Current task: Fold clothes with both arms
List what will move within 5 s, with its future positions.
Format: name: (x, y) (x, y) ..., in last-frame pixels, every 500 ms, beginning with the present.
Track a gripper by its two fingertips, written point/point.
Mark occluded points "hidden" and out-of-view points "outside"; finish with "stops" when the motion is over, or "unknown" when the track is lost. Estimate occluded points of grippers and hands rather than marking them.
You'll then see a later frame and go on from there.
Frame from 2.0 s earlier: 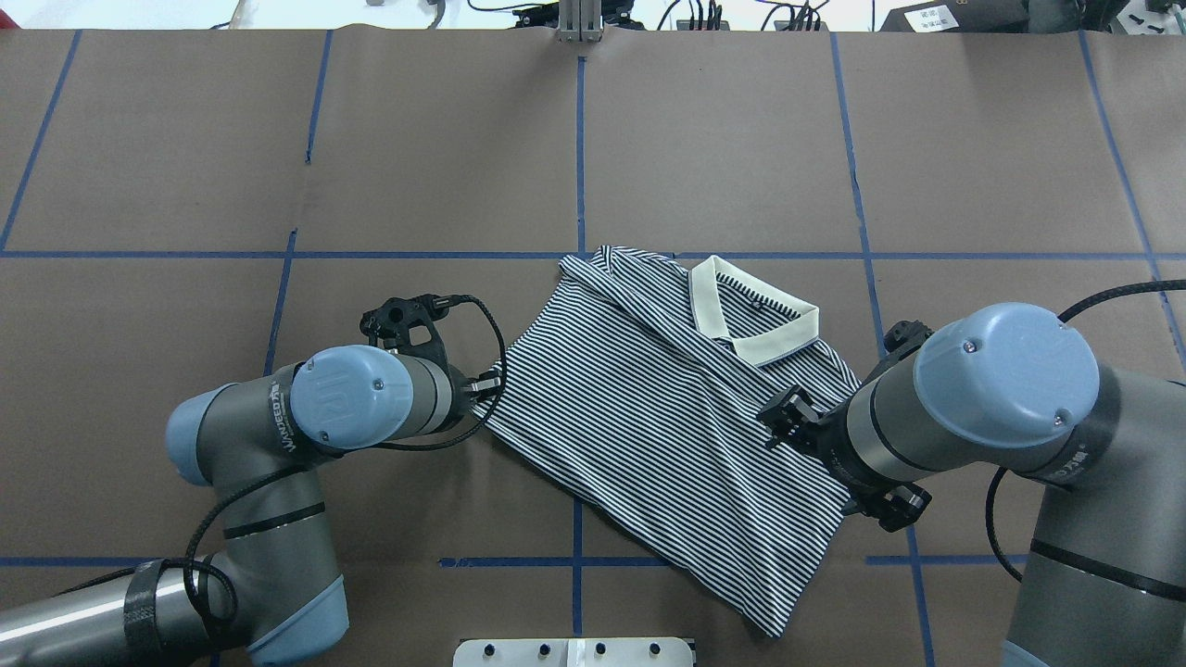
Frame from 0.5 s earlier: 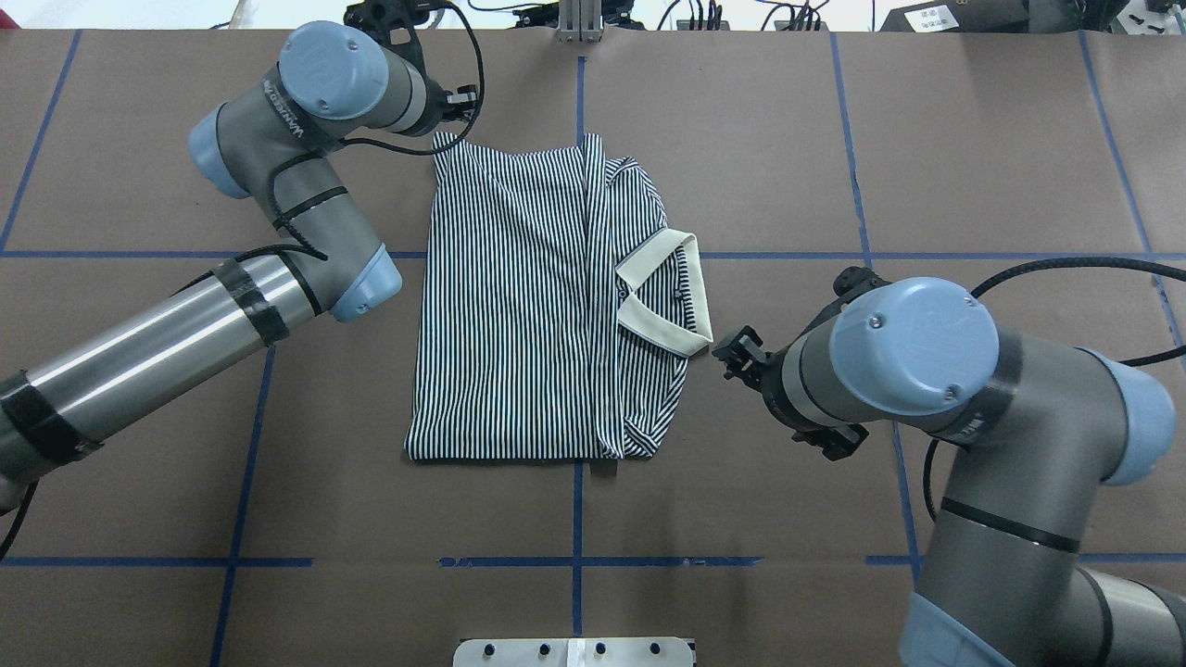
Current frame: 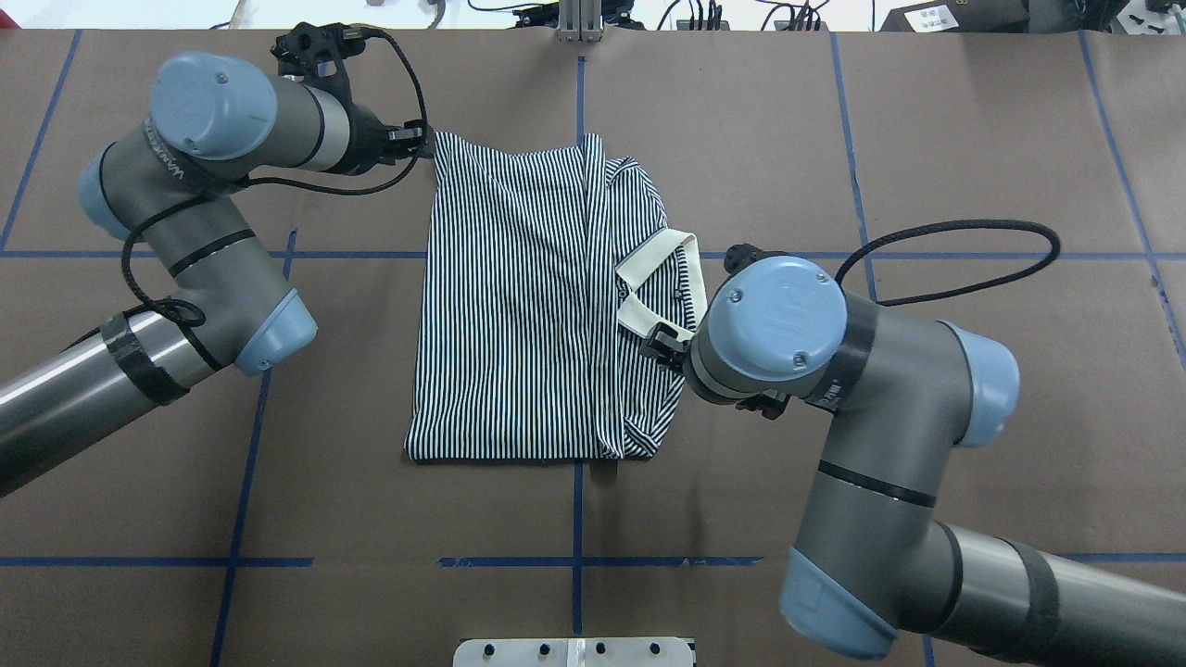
robot's left gripper: (397, 156)/(433, 150) (389, 163)/(425, 157) (390, 168)/(426, 161) (391, 170)/(427, 162) (393, 173)/(429, 164) stops
robot's right gripper: (670, 366)/(740, 402) (620, 407)/(686, 418) (610, 444)/(659, 433) (600, 459)/(643, 441) (589, 453)/(629, 433) (584, 450)/(614, 435) (595, 442)/(599, 440) (612, 419)/(612, 419) (671, 435)/(671, 435) (676, 454)/(676, 454) (674, 425)/(697, 418)

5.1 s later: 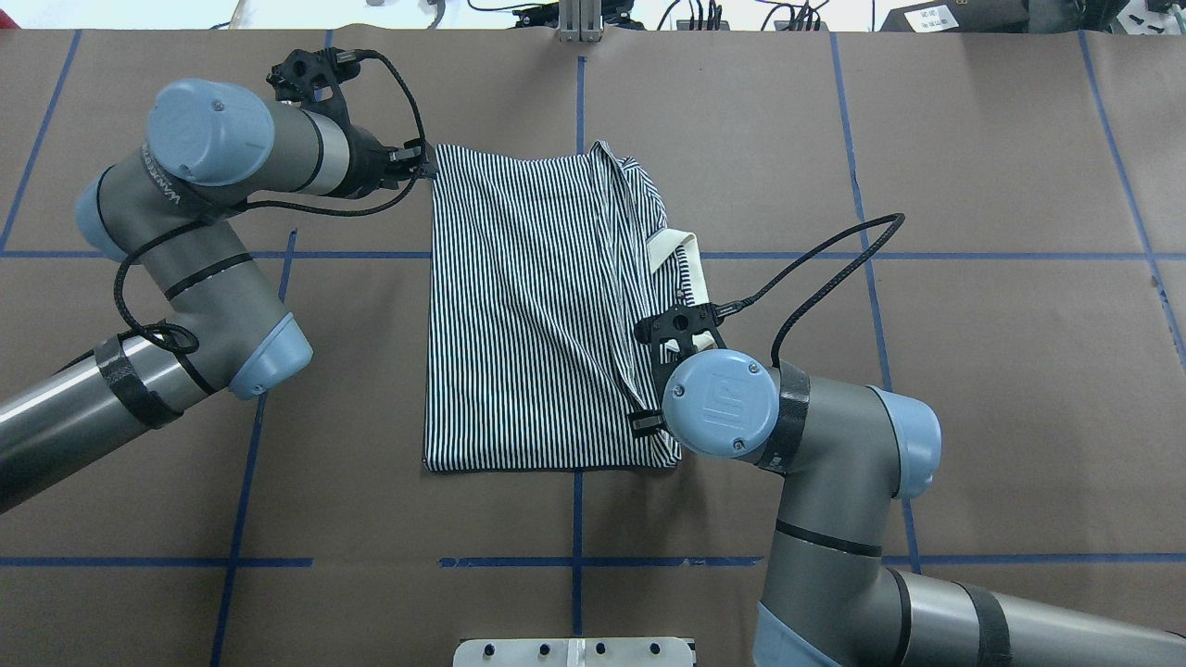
robot's left gripper: (398, 181)/(433, 172) (399, 180)/(434, 171) (400, 179)/(436, 170) (401, 182)/(437, 172) (403, 184)/(438, 175) (416, 204)/(450, 191) (443, 351)/(480, 331) (427, 427)/(464, 407) (424, 448)/(463, 427) (420, 452)/(457, 433) (429, 459)/(454, 447)
robot's right gripper: (670, 419)/(703, 412) (638, 416)/(681, 425) (621, 422)/(666, 441) (636, 424)/(661, 435) (651, 428)/(656, 430) (644, 424)/(648, 426) stops

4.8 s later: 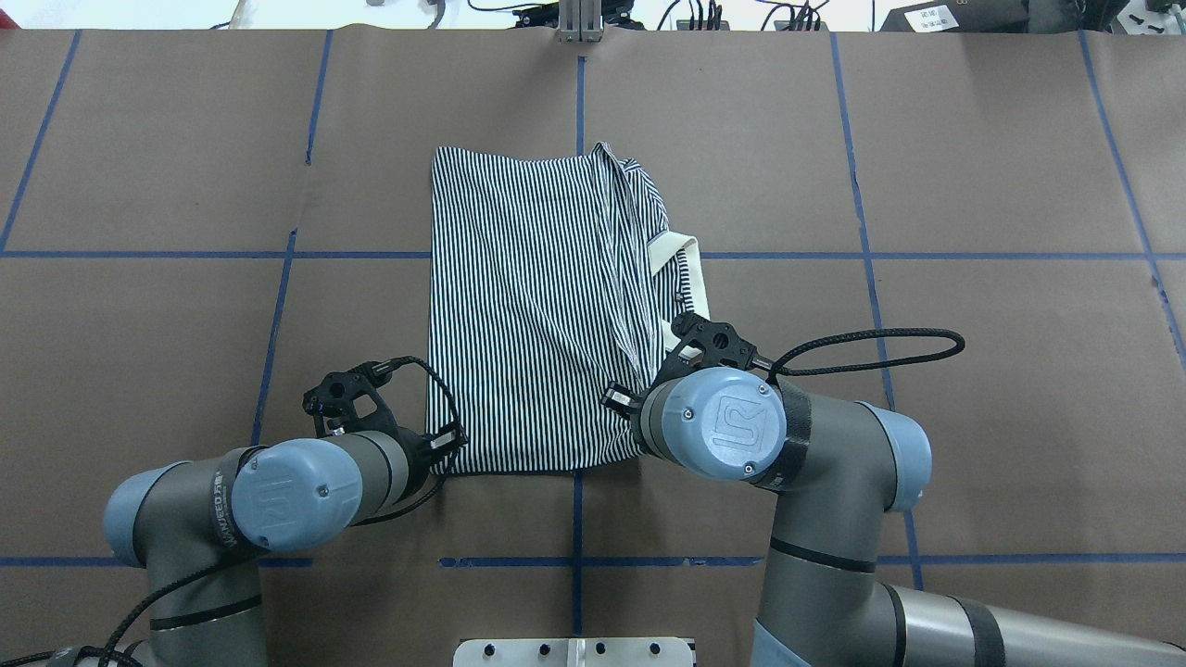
striped polo shirt with white collar: (554, 311) (556, 325) (557, 339) (563, 341) (565, 290) (564, 276) (561, 265) stops
robot's left gripper: (426, 455)/(454, 441) (438, 459)/(448, 454) (444, 468)/(445, 468) (447, 436)/(448, 436) (442, 276)/(443, 275) (431, 213)/(432, 213) (427, 178)/(435, 175) (427, 143)/(463, 129) (501, 223)/(501, 223) (506, 246)/(506, 246) (495, 227)/(495, 227)
robot's right gripper: (641, 418)/(645, 420) (642, 419)/(646, 421) (649, 426)/(653, 428) (663, 421)/(666, 424) (648, 285)/(651, 288) (632, 206)/(634, 209) (622, 163)/(631, 175) (613, 92)/(654, 141) (602, 137)/(646, 185) (600, 221)/(612, 232) (610, 237)/(610, 237)

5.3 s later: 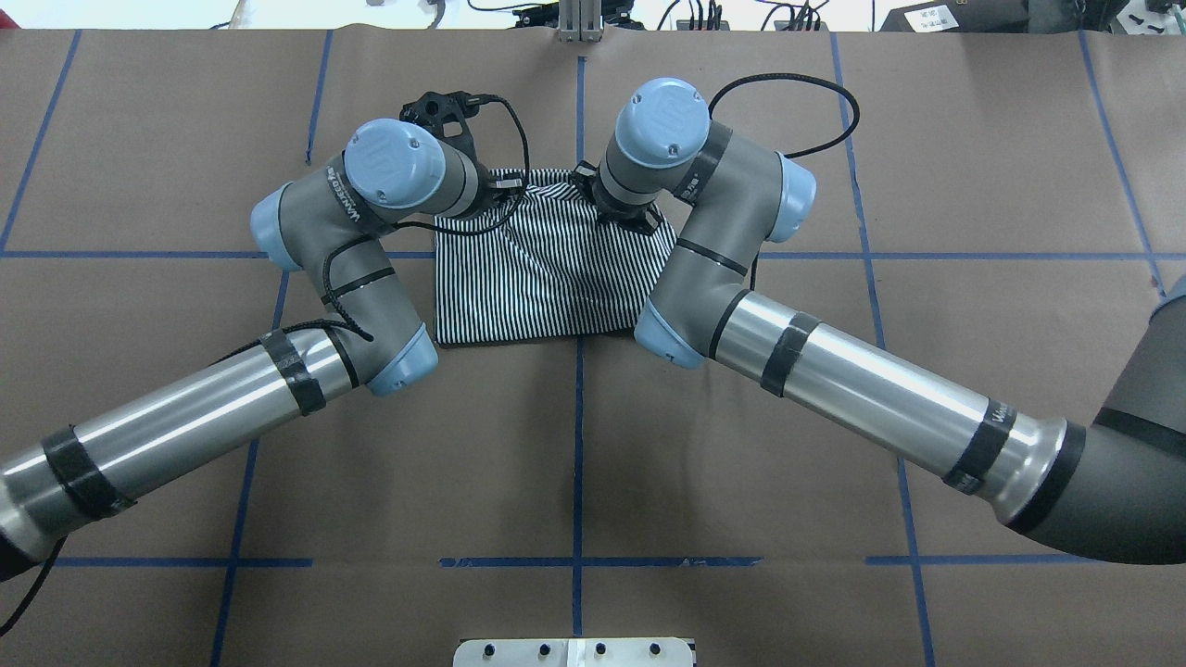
robot's left gripper: (496, 201)/(496, 201) (462, 136)/(462, 136) (402, 102)/(402, 102) (246, 82)/(246, 82) (26, 104)/(33, 106) outside outside outside outside stops
robot's right gripper: (605, 217)/(605, 217) (610, 159)/(610, 159) (668, 110)/(668, 110) (867, 103)/(867, 103) (1124, 115)/(1124, 115) outside outside outside outside outside outside

